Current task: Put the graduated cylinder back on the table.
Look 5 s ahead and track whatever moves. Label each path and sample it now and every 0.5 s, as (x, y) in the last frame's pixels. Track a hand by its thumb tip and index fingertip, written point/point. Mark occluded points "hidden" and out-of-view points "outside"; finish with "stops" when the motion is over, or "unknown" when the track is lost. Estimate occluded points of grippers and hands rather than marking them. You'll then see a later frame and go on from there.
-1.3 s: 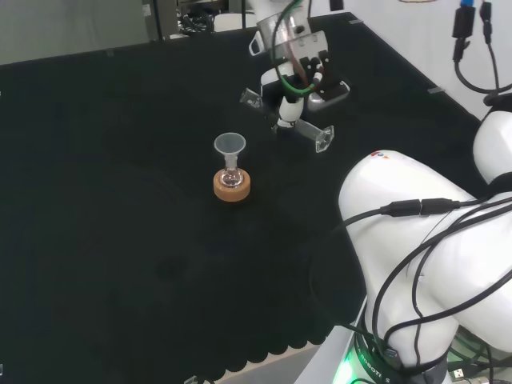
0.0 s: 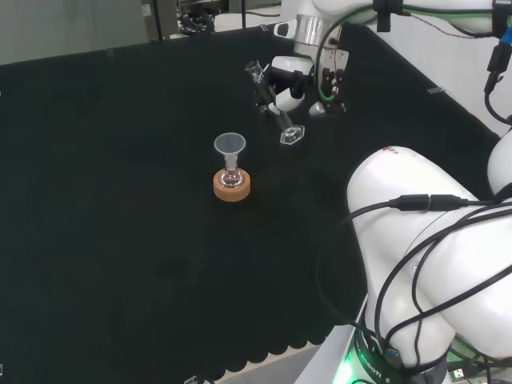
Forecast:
clear glass graduated cylinder: (273, 102) (269, 104) (266, 107) (264, 109) (264, 111) (265, 112) (266, 112) (267, 111) (268, 111) (270, 111) (274, 112)
five-fingered robot hand: (265, 112)/(259, 97) (261, 113)/(256, 99) (258, 115)/(253, 101) (256, 118)/(253, 104) (256, 119)/(253, 105) (257, 120)/(253, 106) (258, 119)/(254, 106) (258, 118)/(254, 105) (259, 118)/(254, 104) (261, 118)/(255, 104) (262, 115)/(254, 101)

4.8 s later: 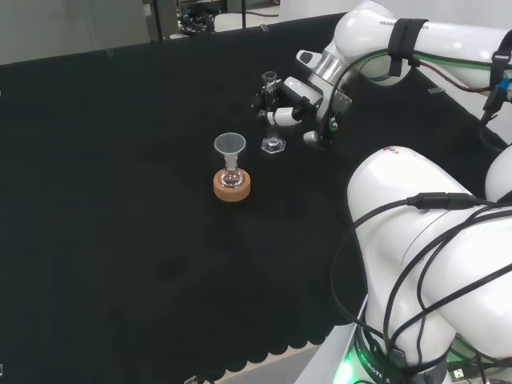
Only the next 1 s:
five-fingered robot hand: (262, 117)/(255, 103) (262, 114)/(256, 95) (266, 107)/(264, 80)

